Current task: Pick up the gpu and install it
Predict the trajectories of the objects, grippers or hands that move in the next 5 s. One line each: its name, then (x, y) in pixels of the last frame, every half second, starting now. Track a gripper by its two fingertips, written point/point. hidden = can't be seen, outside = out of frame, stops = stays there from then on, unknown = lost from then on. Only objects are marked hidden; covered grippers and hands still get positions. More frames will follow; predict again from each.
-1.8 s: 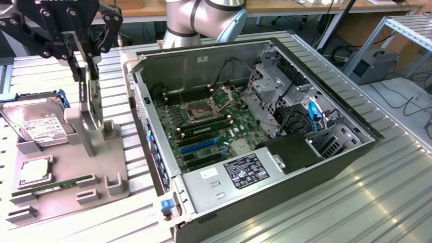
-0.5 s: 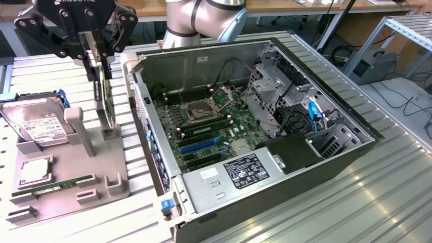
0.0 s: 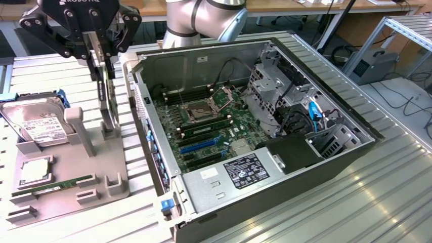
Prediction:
graphics card: (105, 89) (110, 88) (113, 87) (117, 87) (122, 87) (128, 86) (133, 85) (139, 85) (143, 85) (149, 86) (156, 87)
gripper: (111, 75)/(99, 77) (115, 75)/(103, 77) (118, 75)/(107, 76) (122, 75)/(110, 76) (127, 74)/(115, 76) (133, 74)/(121, 75) (137, 74)/(126, 75) (142, 74)/(131, 75) (146, 75)/(136, 76) (152, 75)/(142, 77) (160, 76)/(150, 77)

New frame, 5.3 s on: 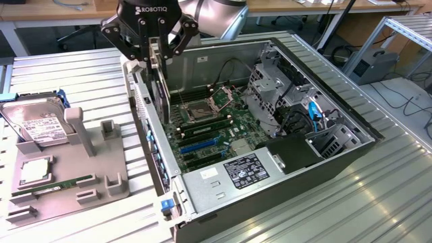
graphics card: (160, 87) (163, 88) (167, 88) (170, 89) (173, 90) (177, 90) (179, 91) (182, 92) (183, 92) (185, 93) (187, 94)
gripper: (163, 76)/(153, 78) (167, 77)/(157, 78) (170, 77)/(160, 79) (172, 78)/(162, 79) (175, 78)/(165, 80) (177, 79)/(168, 80) (179, 79)/(170, 81) (182, 80)/(172, 81) (184, 81)/(174, 82) (186, 81)/(177, 83) (188, 82)/(180, 84)

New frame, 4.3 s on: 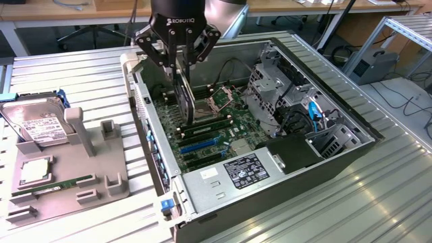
graphics card: (184, 92) (186, 94) (189, 95) (191, 96) (192, 97) (193, 98) (194, 100) (196, 101) (198, 102) (199, 103) (203, 104)
gripper: (185, 81)/(176, 82) (188, 82)/(179, 83) (190, 83)/(181, 84) (191, 84)/(183, 85) (193, 86)/(184, 87) (194, 87)/(185, 88) (195, 88)/(187, 89) (196, 89)/(188, 90) (197, 91)/(189, 92) (199, 92)/(191, 94) (203, 92)/(195, 94)

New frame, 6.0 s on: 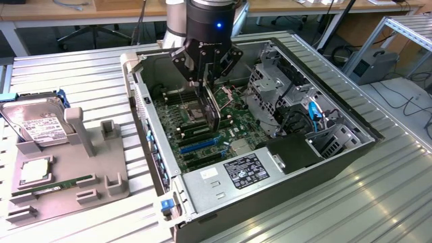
graphics card: (209, 103) (211, 103) (214, 103) (216, 103) (219, 103) (221, 103) (225, 103) (229, 103) (232, 102) (235, 101) (235, 100)
gripper: (209, 92)/(201, 94) (211, 92)/(203, 94) (213, 93)/(206, 94) (216, 93)/(209, 94) (219, 93)/(212, 94) (222, 93)/(214, 94) (225, 93)/(218, 94) (231, 94)/(224, 95) (237, 93)/(230, 94) stops

